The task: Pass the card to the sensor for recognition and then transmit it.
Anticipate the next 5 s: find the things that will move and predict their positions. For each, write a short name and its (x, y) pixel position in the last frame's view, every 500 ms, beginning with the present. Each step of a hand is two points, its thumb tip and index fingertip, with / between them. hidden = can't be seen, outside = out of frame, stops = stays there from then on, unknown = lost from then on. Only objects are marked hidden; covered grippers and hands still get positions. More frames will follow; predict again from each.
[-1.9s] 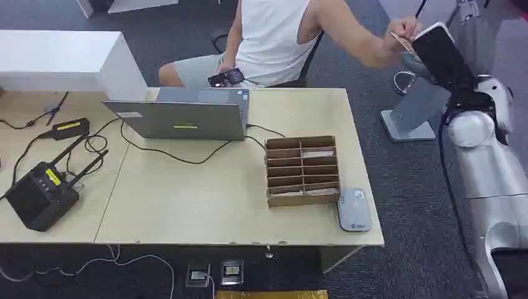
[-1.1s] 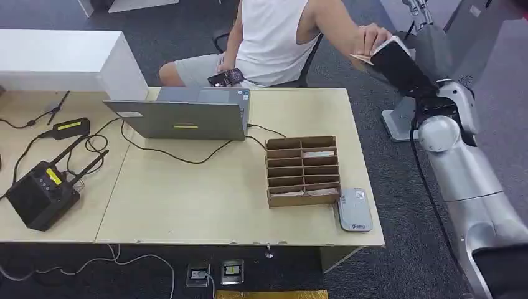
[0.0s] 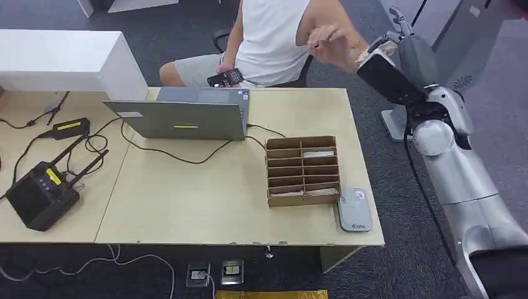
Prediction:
orange printed card: (370, 54) (367, 83) (384, 114) (388, 148) (378, 174) (374, 190) (371, 209) (368, 210) (368, 190) (369, 141) (371, 92)
robot hand: (371, 59)/(368, 50) (373, 88)/(371, 78) (389, 120)/(387, 108) (393, 153)/(391, 142) (384, 177)/(381, 167) (380, 194)/(376, 184) (378, 213)/(373, 203) (376, 214)/(371, 204) (374, 194)/(369, 184) (373, 145)/(369, 132) (372, 96)/(369, 81)
human hand on the right: (313, 50)/(309, 42) (253, 75)/(251, 78) (283, 91)/(277, 94) (315, 118)/(309, 127) (322, 130)/(316, 141) (322, 131)/(317, 140) (324, 130)/(319, 140) (330, 131)/(329, 142) (337, 123)/(341, 132) (348, 101)/(353, 106) (358, 79)/(365, 79)

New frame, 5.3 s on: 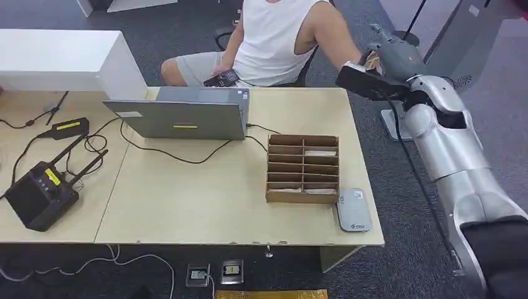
orange printed card: (372, 62) (362, 74) (349, 86) (321, 99) (283, 122) stops
black smartphone: (221, 80) (221, 80) (220, 80) (220, 80) (220, 80) (220, 79) (220, 78) (218, 74) (212, 72) stops
robot hand: (371, 66)/(369, 50) (360, 78)/(357, 66) (348, 94)/(347, 76) (336, 117)/(341, 71) (338, 124)/(343, 64) (338, 147)/(340, 94) (337, 171)/(336, 124) (327, 192)/(330, 140) (313, 206)/(325, 148) (307, 212)/(316, 159) (307, 210)/(316, 159)
human hand on the left: (213, 74)/(210, 82) (211, 75)/(210, 82) (210, 75)/(210, 82) (210, 75)/(210, 82) (210, 75)/(210, 82) (211, 74)/(210, 81) (211, 72)/(210, 81) (207, 69)/(207, 77) (200, 68)/(200, 75) stops
human hand on the right: (365, 66)/(372, 64) (357, 77)/(364, 77) (345, 86)/(350, 90) (319, 93)/(316, 100) (299, 111)/(295, 116) (286, 100)/(283, 105) (272, 90)/(270, 95) (245, 66)/(239, 74) (221, 67)/(208, 79) (222, 72)/(209, 84) (222, 73)/(208, 83)

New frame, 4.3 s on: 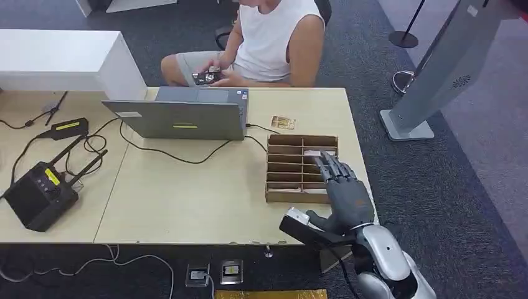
white card: (319, 192) (319, 192) (319, 192) (319, 192) (319, 192) (319, 190) (319, 182) (319, 173) (338, 122) (336, 99) (333, 99)
black smartphone: (210, 77) (210, 76) (211, 74) (211, 74) (210, 75) (209, 75) (209, 75) (209, 74) (209, 74) (215, 74) (221, 71)
robot hand: (307, 213)/(315, 159) (307, 211)/(316, 159) (306, 209)/(317, 160) (307, 207)/(318, 162) (310, 206)/(318, 170) (313, 202)/(317, 176) (317, 189)/(316, 174) (321, 175)/(315, 171) (342, 123)/(334, 119) (341, 100)/(333, 95) (334, 101)/(328, 97)
human hand on the left: (202, 70)/(197, 78) (203, 69)/(198, 77) (203, 68)/(199, 76) (204, 67)/(200, 75) (203, 68)/(199, 76) (203, 68)/(199, 77) (203, 68)/(199, 77) (204, 68)/(200, 77) (203, 68)/(199, 77) (214, 66)/(209, 77) (219, 64)/(214, 74)
human hand on the right: (222, 72)/(209, 84) (222, 72)/(208, 83) (221, 73)/(208, 82) (221, 73)/(208, 81) (222, 73)/(208, 82) (222, 72)/(208, 83) (222, 73)/(208, 82) (221, 74)/(209, 82) (220, 72)/(207, 82) (233, 53)/(229, 65) (310, 84)/(309, 97)

